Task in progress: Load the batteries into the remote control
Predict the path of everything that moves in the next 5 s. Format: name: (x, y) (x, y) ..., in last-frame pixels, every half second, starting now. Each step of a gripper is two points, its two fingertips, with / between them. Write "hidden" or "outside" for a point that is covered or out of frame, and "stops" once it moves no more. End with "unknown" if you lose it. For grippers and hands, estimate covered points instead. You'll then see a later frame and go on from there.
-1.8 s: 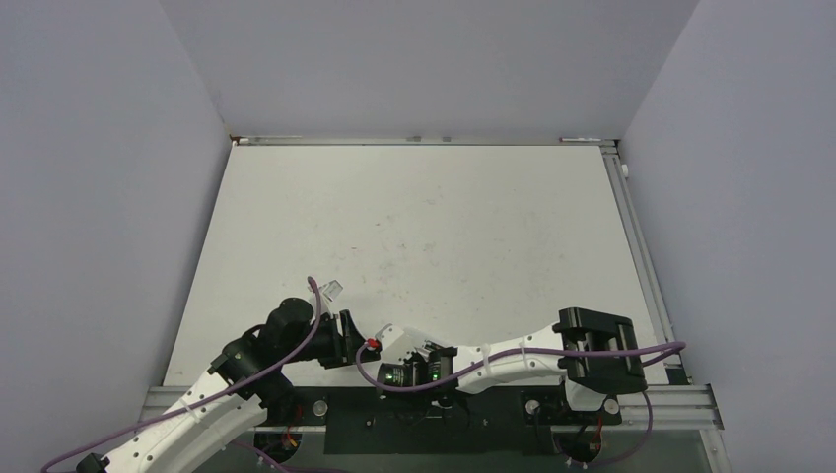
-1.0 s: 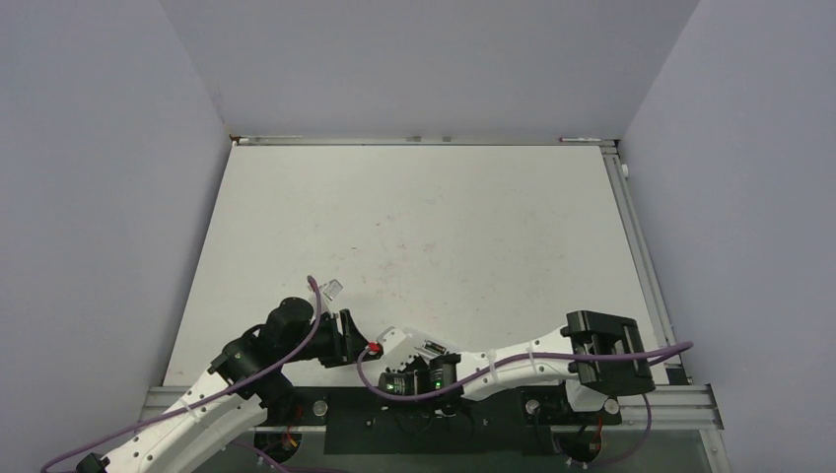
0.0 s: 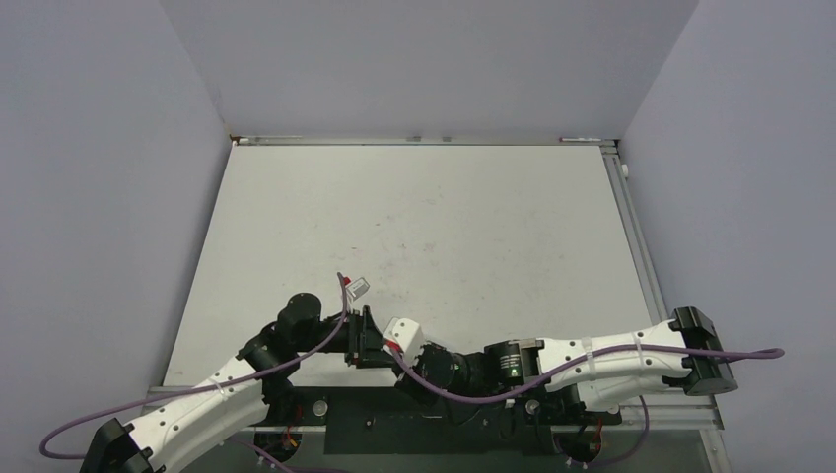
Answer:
left gripper: (397, 357)/(395, 365) (396, 352)/(393, 361) (396, 352)/(393, 361) (399, 356)/(397, 361) (398, 351)/(397, 355) (395, 346)/(394, 349) (395, 344)/(393, 348) (395, 344)/(393, 348) (394, 341)/(394, 349) (394, 335)/(395, 351) (398, 329)/(397, 344)
right gripper: (426, 349)/(439, 349) (426, 346)/(440, 349) (426, 345)/(440, 349) (415, 355)/(442, 356) (402, 363)/(432, 364) (393, 363)/(409, 366) (387, 359)/(396, 360) (386, 355)/(392, 353) (389, 351)/(394, 349) (397, 341)/(403, 338) (421, 319)/(425, 314)

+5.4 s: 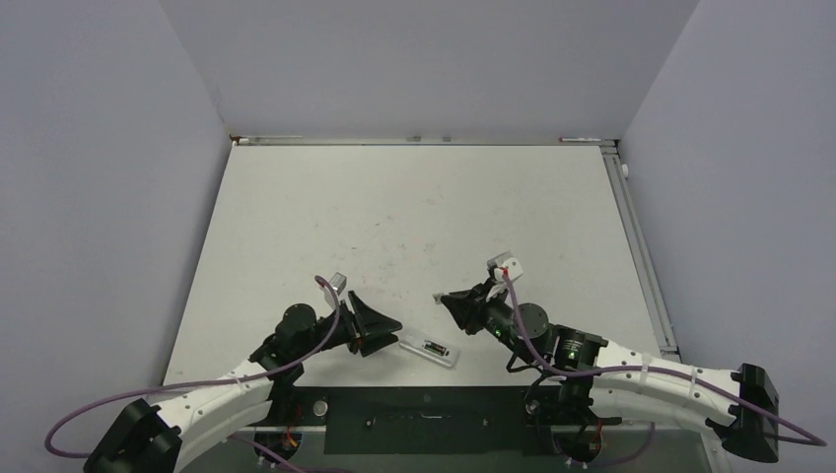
small white battery cover: (441, 298) (431, 303) (419, 310) (412, 315) (410, 317) (407, 317) (407, 317) (407, 316) (409, 317) (414, 328) (413, 343)
left gripper: (402, 324)/(398, 338) (403, 318)/(401, 327) (402, 315)/(402, 319) (400, 316)/(400, 321) (398, 317)/(398, 321) (398, 317)/(397, 321) (398, 318)/(397, 322) (398, 318)/(397, 322) (399, 319)/(398, 324) (404, 327)/(403, 332) (404, 342)/(402, 346)
right gripper: (440, 301)/(444, 295) (439, 303)/(440, 298) (429, 309)/(430, 305) (421, 313)/(423, 309) (419, 316)/(420, 311) (415, 317)/(417, 312) (415, 317)/(418, 313) (416, 319)/(420, 313) (419, 318)/(426, 308) (423, 315)/(438, 294) (421, 340)/(432, 312)

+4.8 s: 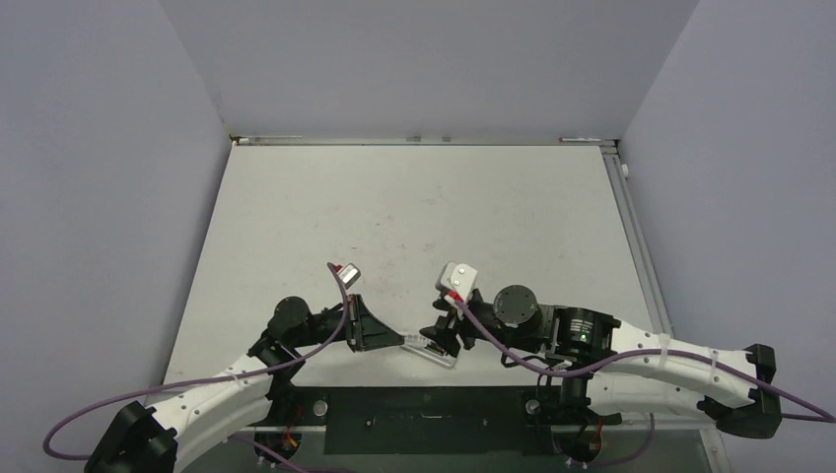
right gripper: (419, 332)/(432, 304) (422, 349)/(431, 320) (420, 357)/(426, 329) (417, 357)/(419, 333) (417, 357)/(418, 334) (417, 357)/(419, 333) (417, 357)/(419, 329) (418, 357)/(422, 331) (417, 357)/(421, 331) (414, 357)/(417, 334) (411, 356)/(414, 335)

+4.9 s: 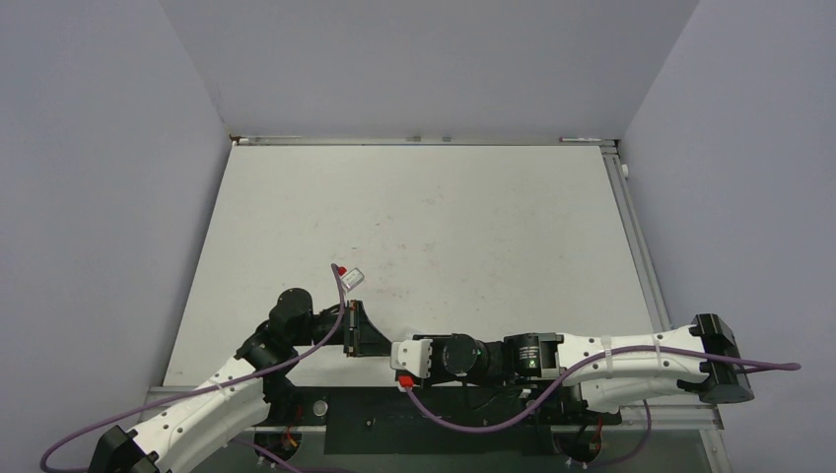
left gripper: (398, 349)/(397, 354) (397, 344)/(396, 353) (395, 328)/(393, 344) (391, 324)/(388, 339) stops
right gripper: (411, 357)/(414, 336) (411, 355)/(415, 332) (418, 352)/(422, 332) (422, 354)/(427, 337) (426, 358)/(432, 344) stops

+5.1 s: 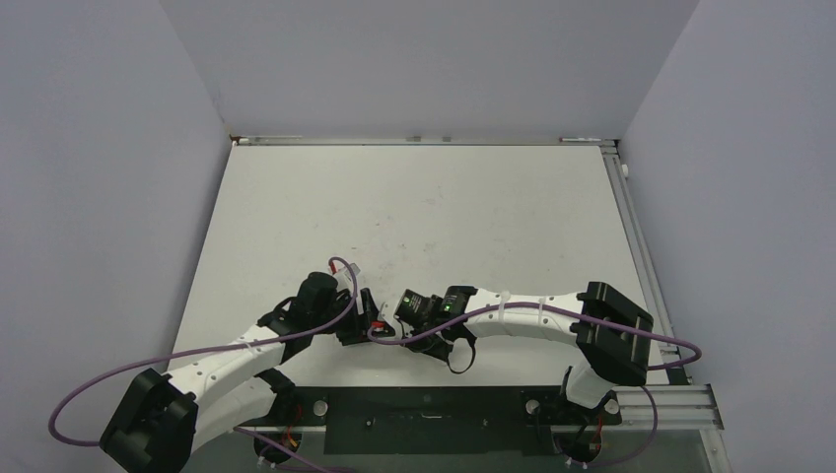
left gripper: (388, 324)/(384, 337) (389, 324)/(385, 337) (389, 324)/(385, 337) (389, 324)/(385, 337) (394, 325)/(386, 334) (403, 324)/(388, 329) (407, 331)/(397, 336) (410, 338)/(402, 340) stops
right gripper: (426, 354)/(432, 341) (426, 354)/(432, 341) (426, 354)/(432, 341) (426, 354)/(432, 341) (428, 350)/(435, 342) (431, 345)/(438, 342) (435, 348)/(442, 346) (438, 350)/(445, 348) (441, 351)/(447, 348) stops

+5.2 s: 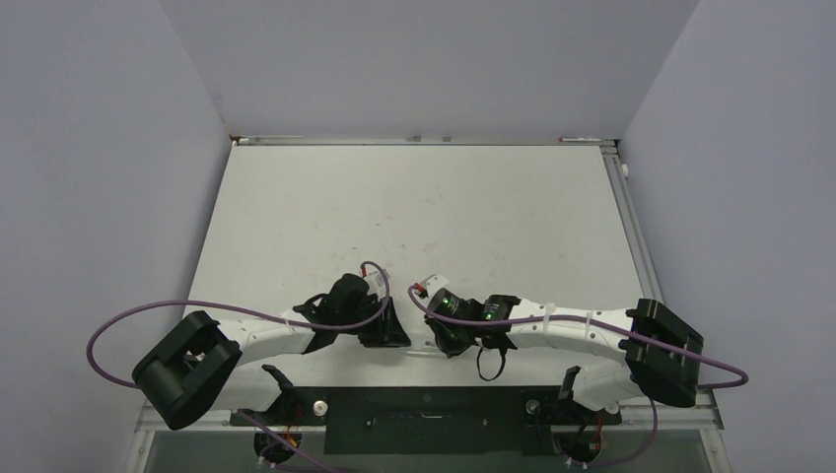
left gripper: (411, 342)/(404, 346) (413, 342)/(405, 346) (414, 341)/(404, 345) (408, 339)/(393, 343) (400, 328)/(380, 334) (384, 319)/(362, 333) (364, 314)/(341, 335) (343, 308)/(320, 338) (340, 310)/(315, 341) stops
right gripper: (445, 355)/(451, 351) (444, 352)/(449, 349) (443, 353)/(448, 350) (439, 353)/(446, 350) (441, 346)/(449, 341) (444, 343)/(445, 329) (446, 346)/(435, 321) (448, 348)/(426, 314) (444, 354)/(415, 322) (439, 360)/(404, 335) (435, 361)/(400, 338)

